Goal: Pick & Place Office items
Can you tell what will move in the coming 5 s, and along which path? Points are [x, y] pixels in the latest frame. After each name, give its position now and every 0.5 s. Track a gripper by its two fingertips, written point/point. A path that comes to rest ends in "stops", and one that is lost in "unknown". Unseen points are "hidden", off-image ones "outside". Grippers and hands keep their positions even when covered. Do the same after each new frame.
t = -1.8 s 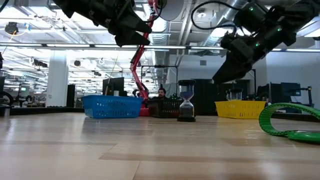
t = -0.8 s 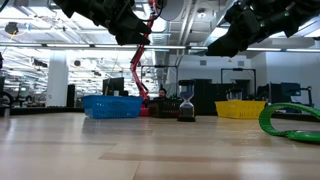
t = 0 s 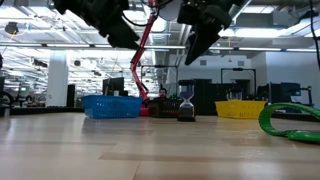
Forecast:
robot's left gripper: [140, 49]/[139, 41] [125, 44]/[124, 35] [123, 42]/[123, 34] [123, 42]/[123, 33] [121, 45]/[120, 37] [119, 48]/[118, 41] [113, 39]/[111, 29] [112, 37]/[110, 27] stops
robot's right gripper: [190, 61]/[186, 65] [188, 76]/[183, 79] [186, 71]/[181, 73] [186, 72]/[182, 74] [186, 72]/[182, 74] [185, 72]/[182, 74] [185, 72]/[182, 76] [191, 86]/[187, 88] [187, 88]/[184, 90] stops

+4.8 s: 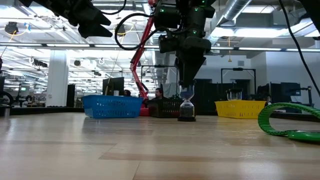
hourglass with purple sand: [186, 100] [188, 100] [189, 100] [189, 100] [187, 100] [188, 100] [190, 100] [191, 90] [199, 75] [216, 60] [237, 51]
robot's right gripper: [186, 88]/[182, 90] [188, 88]/[185, 90] [188, 88]/[185, 90] [190, 93]/[187, 94] [190, 94]/[187, 95] [188, 94]/[185, 95] [191, 94]/[188, 95] [195, 86]/[192, 88] [197, 65]/[194, 69] [209, 49]/[208, 54] [239, 42]/[240, 46]

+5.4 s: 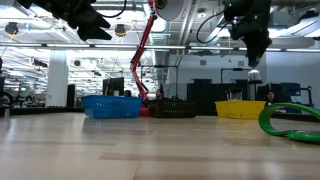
hourglass with purple sand: [254, 69] [251, 84] [249, 93] [248, 99] [252, 100] [260, 100] stops
robot's right gripper: [251, 62]/[255, 64] [247, 79]/[252, 79] [244, 88]/[248, 88] [241, 88]/[248, 88] [243, 89]/[252, 88] [257, 86]/[263, 85] [272, 84]/[273, 84] [265, 86]/[265, 86] [258, 80]/[258, 80] [256, 77]/[258, 77] [255, 72]/[261, 72]

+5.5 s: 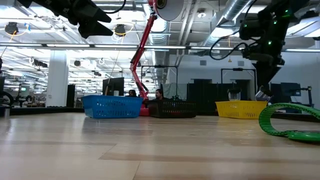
robot's right gripper: [258, 86]/[263, 85] [257, 93]/[261, 92] [259, 95]/[263, 93] [261, 95]/[265, 93] [261, 95]/[265, 93] [264, 94]/[267, 93] [262, 80]/[262, 79] [271, 80]/[272, 79] [259, 80]/[265, 81] [261, 87]/[265, 88] [263, 90]/[268, 90]

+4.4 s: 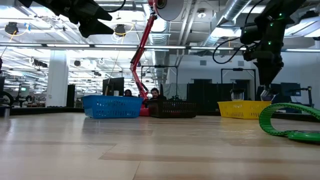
hourglass with purple sand: [263, 101] [263, 101] [262, 101] [259, 102] [255, 102] [258, 102] [258, 102] [259, 102] [260, 102] stops
yellow plastic basket: [245, 109] [245, 109] [245, 109] [246, 109] [246, 109] [250, 109] [250, 109] stops
clear hourglass with black caps: [238, 102] [238, 102] [238, 102] [238, 102] [238, 102] [242, 102] stops
robot's right gripper: [261, 85]/[266, 86] [263, 90]/[268, 90] [263, 90]/[269, 90] [259, 94]/[261, 94] [260, 98]/[253, 94] [271, 108]/[260, 104] [269, 97]/[260, 94] [269, 91]/[260, 88] [269, 91]/[257, 88] [270, 98]/[258, 96] [271, 98]/[258, 95]

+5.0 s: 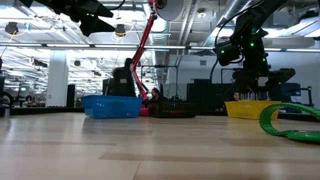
green wristwatch: [295, 123] [295, 123] [295, 123] [295, 123] [295, 123] [295, 123] [295, 123] [295, 123] [293, 121] [284, 109] [252, 86]
robot's left gripper: [115, 30]/[113, 17] [115, 29]/[113, 16] [116, 27]/[113, 13] [116, 26]/[113, 12] [120, 24]/[119, 9] [130, 20]/[130, 4] [130, 18]/[129, 0] [131, 17]/outside [131, 16]/outside [131, 14]/outside [132, 13]/outside
robot's right gripper: [271, 98]/[258, 95] [291, 87]/[274, 85] [286, 83]/[281, 78] [255, 48]/[256, 56] [234, 52]/[234, 54] [227, 54]/[231, 57] [257, 60]/[259, 76] [287, 82]/[277, 103] [294, 108]/[287, 129] [288, 121]/[285, 128] [235, 89]/[235, 89]

